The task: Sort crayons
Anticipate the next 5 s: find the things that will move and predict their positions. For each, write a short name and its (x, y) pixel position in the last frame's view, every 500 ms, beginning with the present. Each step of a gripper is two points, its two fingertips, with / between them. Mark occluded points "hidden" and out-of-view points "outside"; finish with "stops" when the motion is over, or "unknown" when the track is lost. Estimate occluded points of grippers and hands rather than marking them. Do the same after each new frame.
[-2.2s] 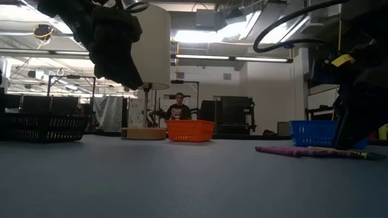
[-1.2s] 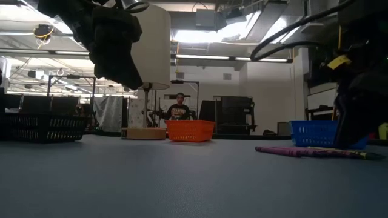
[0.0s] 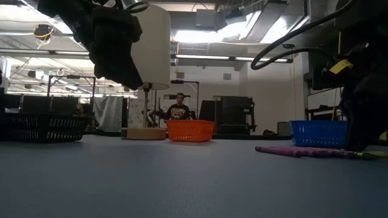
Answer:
yellow-green crayon: (363, 153) (347, 138) (332, 122) (249, 61) (209, 20) (201, 4) hidden hidden hidden hidden hidden
robot's left gripper: (138, 90)/(141, 85) (140, 88)/(144, 83) (160, 67)/(162, 61) (167, 51)/(168, 44) (183, 15)/(184, 4) (194, 3)/outside outside outside outside (202, 1)/outside outside
robot's right gripper: (354, 153)/(353, 152) (353, 153)/(353, 153) (314, 123)/(314, 123) (228, 48)/(229, 49) outside outside outside outside outside outside outside

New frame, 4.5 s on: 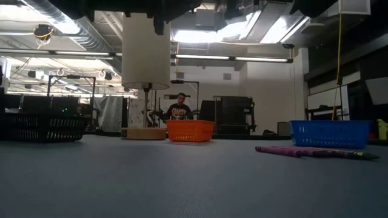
yellow-green crayon: hidden hidden (168, 25) (126, 62) (65, 102) (45, 111) hidden hidden hidden hidden hidden
robot's left gripper: (202, 1)/outside outside (199, 13)/(199, 12) (129, 76)/(129, 76) (65, 102)/(65, 102) (48, 102)/(47, 102) (48, 102)/(46, 103) (49, 101)/(47, 104) (52, 102)/(50, 104) stops
robot's right gripper: outside outside outside (213, 49)/(215, 54) (227, 68)/(229, 71) (231, 64)/(229, 70) (238, 70)/(237, 77) (269, 94)/(271, 100) (310, 101)/(314, 104) (340, 124)/(345, 126) (341, 147)/(346, 146)

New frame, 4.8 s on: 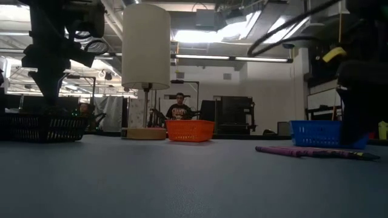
purple crayon: (330, 152) (349, 153) (360, 154) (360, 154) (360, 154) (346, 114) (335, 99) (325, 92) (325, 102) hidden hidden
purple crayon: (279, 151) (272, 151) (267, 151) stops
purple crayon: (292, 150) (287, 151) (284, 151) stops
purple crayon: (306, 150) (300, 151) (297, 151) stops
purple crayon: (327, 154) (322, 154) (319, 154) stops
dark green crayon: (349, 154) (341, 154) (336, 154) stops
robot's left gripper: (55, 102)/(53, 104) (55, 102)/(53, 104) (57, 102)/(55, 104) (63, 102)/(62, 104) (83, 101)/(83, 101) (124, 83)/(126, 79) (145, 63)/(146, 57) (164, 83)/(165, 77) (203, 79)/(205, 72) (250, 76)/(252, 70) (286, 107)/(289, 106)
robot's right gripper: (342, 139)/(347, 140) (340, 151)/(346, 150) (342, 152)/(347, 151) (344, 151)/(345, 151) (343, 151)/(344, 150) (334, 118)/(334, 118) (327, 74)/(328, 73) (324, 84)/(324, 83) (330, 98)/(330, 97) (333, 101)/(331, 97) (328, 103)/(326, 98)

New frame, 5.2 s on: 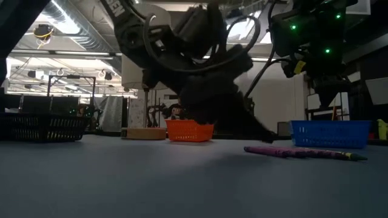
purple crayon: (267, 151) (267, 151) (264, 151) (259, 150) (260, 148) (275, 124) (285, 104) (290, 93) (291, 89) stops
purple crayon: (319, 154) (319, 154) (322, 154) (328, 153) stops
dark green crayon: (336, 154) (336, 154) (340, 154) (347, 154) stops
robot's left gripper: (271, 135)/(271, 137) (250, 154)/(248, 156) (248, 156)/(247, 157) (250, 157)/(249, 158) (253, 149)/(253, 149) (268, 125)/(268, 125) (280, 104)/(281, 104) (288, 86)/(289, 86) stops
robot's right gripper: (327, 103)/(326, 98) (327, 103)/(326, 98) (335, 103)/(333, 98) (310, 83)/(311, 84) (287, 65)/(286, 70) (297, 72)/(291, 77) (299, 86)/(293, 90) (299, 86)/(293, 90) (297, 88)/(296, 89) stops

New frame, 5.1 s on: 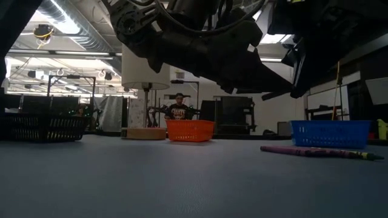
purple crayon: (291, 89) (303, 97) (315, 92) (325, 96) (330, 104) hidden hidden hidden hidden hidden hidden
robot's left gripper: (287, 87)/(288, 86) (284, 88)/(290, 86) (283, 90)/(289, 87) (283, 90)/(289, 88) (283, 91)/(289, 88) (283, 91)/(289, 88) (283, 96)/(288, 94) (274, 110)/(277, 110) (268, 137)/(270, 139) (270, 154)/(272, 157) (269, 160)/(271, 162)
robot's right gripper: (298, 89)/(297, 90) (308, 99)/(307, 99) (327, 89)/(326, 88) (329, 89)/(328, 88) (331, 91)/(326, 86) (335, 97)/(330, 94) (310, 89)/(308, 93) (305, 76)/(301, 83) stops

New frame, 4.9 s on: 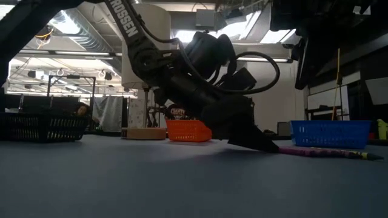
purple crayon: (292, 151) (298, 152) (301, 151) (303, 150) (306, 145) (310, 124) (317, 103) (319, 82) stops
purple crayon: (330, 153) (330, 153) (338, 153) (347, 152) (353, 151) stops
dark green crayon: (350, 154) (350, 154) (356, 153) (362, 152) (366, 151) stops
robot's left gripper: (268, 159)/(270, 161) (271, 162)/(272, 164) (272, 163)/(272, 164) (272, 164)/(272, 164) (283, 149)/(283, 149) (295, 124)/(296, 123) (301, 106)/(301, 105) (305, 87)/(305, 87) (304, 89)/(304, 88) (302, 90)/(305, 87) (289, 81)/(293, 74)
robot's right gripper: (303, 76)/(299, 83) (303, 76)/(300, 83) (303, 76)/(300, 83) (305, 75)/(301, 83) (305, 76)/(301, 83) (314, 77)/(309, 85) (334, 86)/(327, 91) (334, 86)/(327, 91) (331, 88)/(330, 89) (332, 89)/(331, 90) (355, 94)/(353, 94)

